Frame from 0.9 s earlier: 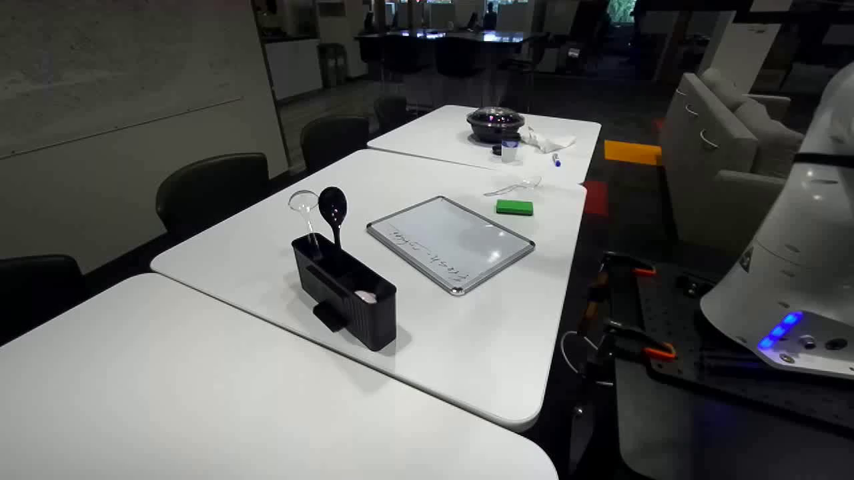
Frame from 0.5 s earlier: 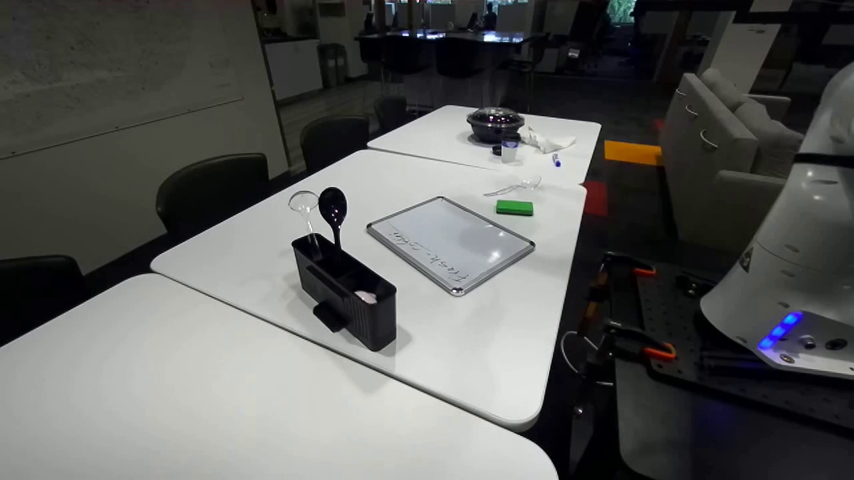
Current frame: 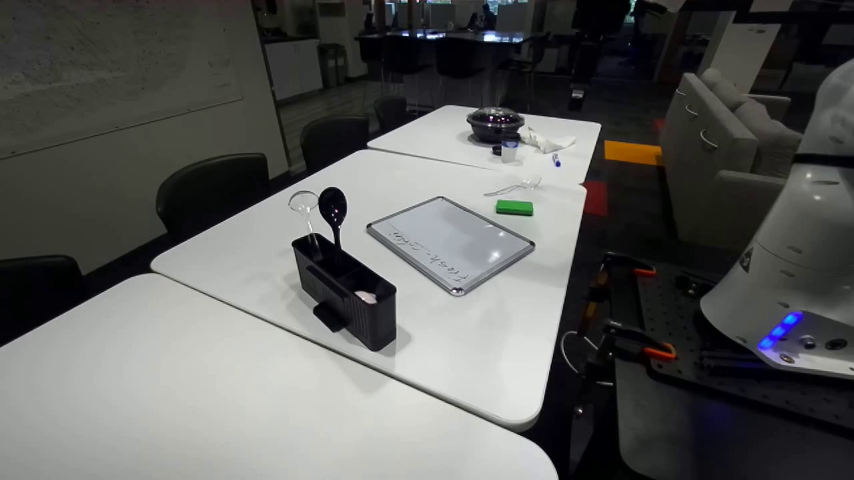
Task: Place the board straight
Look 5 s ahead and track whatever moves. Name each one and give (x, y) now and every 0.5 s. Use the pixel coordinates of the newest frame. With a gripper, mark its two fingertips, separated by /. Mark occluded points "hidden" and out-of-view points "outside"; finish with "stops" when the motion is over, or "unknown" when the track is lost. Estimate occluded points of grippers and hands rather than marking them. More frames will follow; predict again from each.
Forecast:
gripper: (576, 98)/(572, 110) (545, 163)/(540, 180) (526, 196)/(518, 217) (519, 213)/(509, 232) (506, 250)/(503, 255) (492, 273)/(492, 273) (479, 288)/(479, 288) (475, 295)/(475, 296) (466, 295)/(466, 296) (455, 281)/(455, 281) (442, 258)/(441, 258)

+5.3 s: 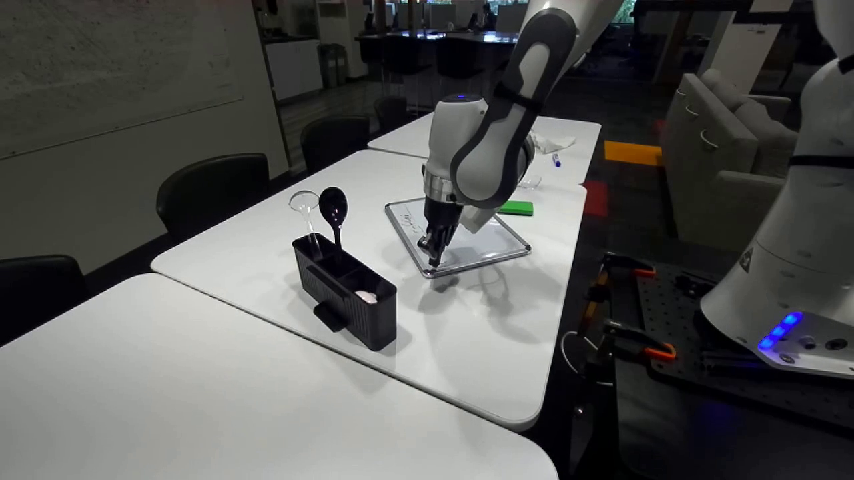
small whiteboard: (452, 229) (452, 229) (452, 229) (452, 229) (453, 228) (457, 224) (463, 220) (473, 216) (485, 213) stops
green eraser: (514, 208) (514, 208) (514, 208) (514, 208) (514, 208) (517, 208) (527, 207) (545, 210) (561, 213) stops
clear plastic utensil: (515, 187) hidden (515, 187) (515, 187) (515, 187) (518, 187) (528, 186) (535, 186) stops
gripper: (434, 263)/(434, 263) (456, 271)/(456, 272) (465, 269)/(465, 269) (458, 272)/(458, 272) (452, 274)/(452, 274) (444, 267)/(444, 267) (441, 260)/(440, 260) (441, 246)/(441, 246) (444, 233)/(444, 233) (428, 222)/(428, 223) (456, 190)/(455, 190)

